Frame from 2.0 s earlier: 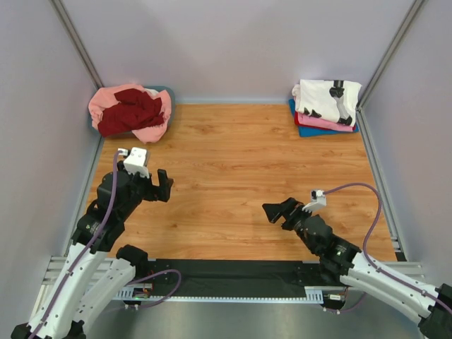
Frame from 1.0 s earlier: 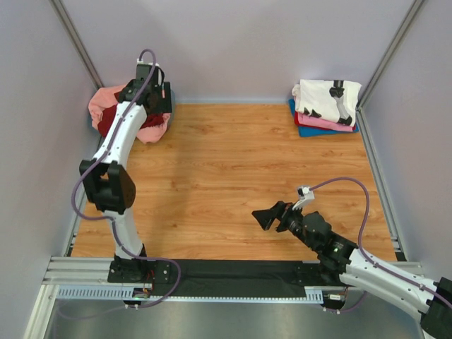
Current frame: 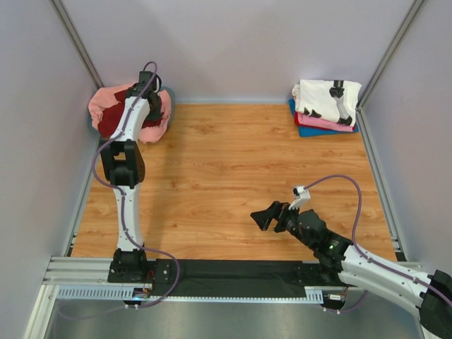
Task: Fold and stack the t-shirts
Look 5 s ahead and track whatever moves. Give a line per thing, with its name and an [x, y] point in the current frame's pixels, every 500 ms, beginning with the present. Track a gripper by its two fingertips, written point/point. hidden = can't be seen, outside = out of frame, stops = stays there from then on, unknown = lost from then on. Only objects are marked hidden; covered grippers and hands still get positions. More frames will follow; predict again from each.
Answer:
dark red t-shirt: [131, 114] [157, 104] [230, 172] [254, 237] [254, 237] [254, 237] [254, 237] [255, 236] [258, 235] [254, 231] [251, 230]
robot's left gripper: [153, 121]/[153, 121] [157, 68]/[157, 68] [177, 159]/[200, 166] [189, 204]/[209, 210] [195, 223]/[217, 232] [174, 231]/[193, 233] [183, 234]/[196, 236] [191, 230]/[199, 231] [194, 226]/[194, 226] [175, 202]/[175, 202] [165, 208]/[165, 208]
robot's right gripper: [252, 214]/[268, 212] [253, 211]/[269, 210] [293, 194]/[308, 197] [279, 210]/[302, 216] [272, 224]/[290, 227] [268, 231]/[286, 232] [268, 231]/[286, 232] [266, 231]/[284, 232] [265, 231]/[284, 232] [269, 229]/[287, 230] [255, 249]/[273, 245]

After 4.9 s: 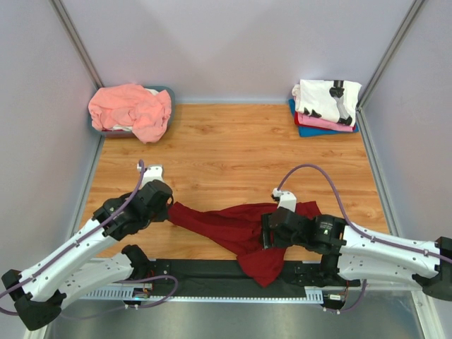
dark red t-shirt: [251, 230] [251, 230] [251, 230] [234, 204] [231, 178] [246, 171] [218, 182] [214, 189] [232, 200] [240, 207] [239, 207]
robot's left gripper: [165, 208]/[165, 208] [163, 208]/[163, 208] [164, 207]/[164, 207] [151, 183]/[151, 183] [103, 143]/[103, 143] [78, 125]/[78, 125] [28, 90]/[28, 90] [158, 91]/[158, 91] [188, 118]/[188, 118] [253, 182]/[253, 182] [210, 154]/[231, 159]
robot's right gripper: [260, 240]/[277, 237] [266, 248]/[284, 247] [278, 249]/[285, 249] [284, 201]/[284, 201] [355, 144]/[355, 144] [406, 123]/[406, 123] [418, 80]/[418, 80] [322, 152]/[322, 152] [334, 178]/[338, 179] [310, 183]/[331, 188] [277, 187]/[295, 190]

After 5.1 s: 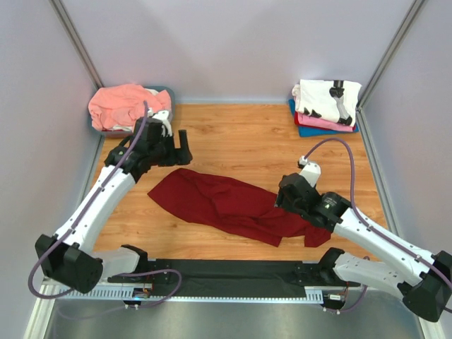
dark red t-shirt: [239, 207] [239, 207] [239, 207] [239, 207] [239, 207] [239, 207] [239, 207] [241, 206] [233, 193] [229, 165] [265, 197]
robot's left gripper: [170, 159]/[192, 157] [155, 181]/[175, 178] [153, 181]/[174, 178] [147, 186]/[166, 179] [145, 207]/[159, 196] [146, 194]/[155, 186] [155, 190]/[155, 190] [150, 177]/[150, 177] [128, 139]/[128, 139] [97, 132]/[97, 132] [92, 122]/[92, 122]
robot's right gripper: [278, 198]/[292, 202] [278, 209]/[289, 214] [277, 208]/[284, 212] [283, 206]/[283, 206] [277, 199]/[277, 199] [272, 200]/[272, 200] [271, 200]/[271, 200] [271, 200]/[271, 200] [292, 144]/[292, 144] [392, 138]/[392, 138] [423, 73]/[423, 73]

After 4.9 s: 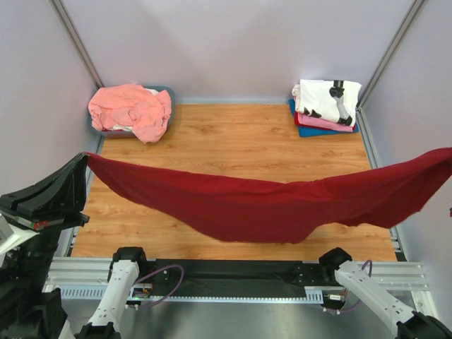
dark red t-shirt: [274, 200] [228, 186] [234, 189] [235, 189] [235, 189] [234, 184] stops
robot's left gripper: [83, 149]/[83, 149] [122, 99]/[122, 99] [130, 132]/[143, 128] [147, 144]/[159, 141] [163, 166]/[173, 163] [166, 149]/[171, 148] [166, 135]/[175, 134] [157, 166]/[172, 166] [164, 240]/[178, 239] [161, 250]/[173, 247] [164, 249]/[175, 246]
robot's right gripper: outside [298, 47]/[298, 47] [260, 87]/[277, 87] [269, 105]/[287, 108] [262, 153]/[279, 156] [257, 141]/[272, 145] [255, 135]/[270, 140] [263, 141]/[282, 145] [258, 202]/[276, 203] [259, 205]/[277, 205] [260, 205]/[279, 205]

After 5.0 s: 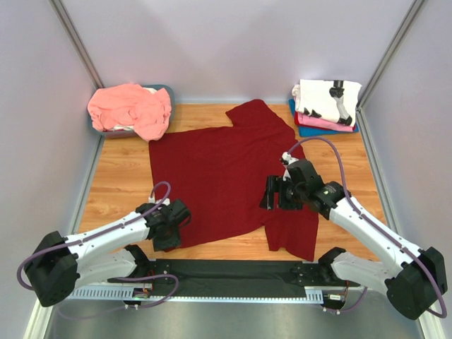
dark red t-shirt: [233, 182] [234, 181] [235, 180] [235, 180] [234, 179] [233, 175] [231, 167] [230, 162] stops
robot's left gripper: [165, 248]/[175, 246] [175, 240]/[175, 240] [181, 230]/[181, 230] [181, 236]/[181, 236] [181, 237]/[181, 237] [181, 234]/[181, 234] [171, 217]/[171, 217] [168, 205]/[168, 205] [163, 199]/[163, 199] [161, 195]/[161, 195] [147, 177]/[163, 169]
robot's right gripper: [261, 205]/[279, 205] [279, 207]/[301, 211] [291, 244]/[305, 251] [294, 246]/[305, 251] [300, 244]/[300, 244] [307, 213]/[307, 213] [304, 176]/[304, 176] [297, 156]/[297, 156] [286, 147]/[286, 147] [283, 145]/[283, 145] [286, 138]/[303, 140]

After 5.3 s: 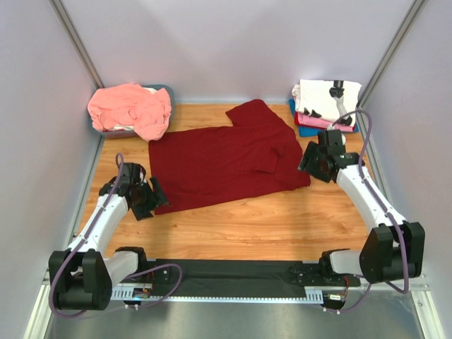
dark red t-shirt: [229, 160] [229, 160] [231, 159] [234, 156] [231, 166] [230, 172] stops
robot's left gripper: [153, 214]/[169, 204] [155, 218]/[169, 207] [163, 205]/[163, 205] [152, 191]/[152, 191] [144, 202]/[151, 196] [154, 197]/[164, 191] [163, 200]/[171, 195] [157, 191]/[167, 188] stops
robot's right gripper: [300, 169]/[314, 176] [300, 185]/[308, 190] [301, 183]/[303, 184] [321, 182]/[321, 182] [328, 192]/[342, 203] [288, 180]/[290, 181] [270, 186]/[277, 188] [266, 185]/[272, 187] [265, 179]/[265, 179] [251, 164]/[256, 165] [260, 156]/[273, 159]

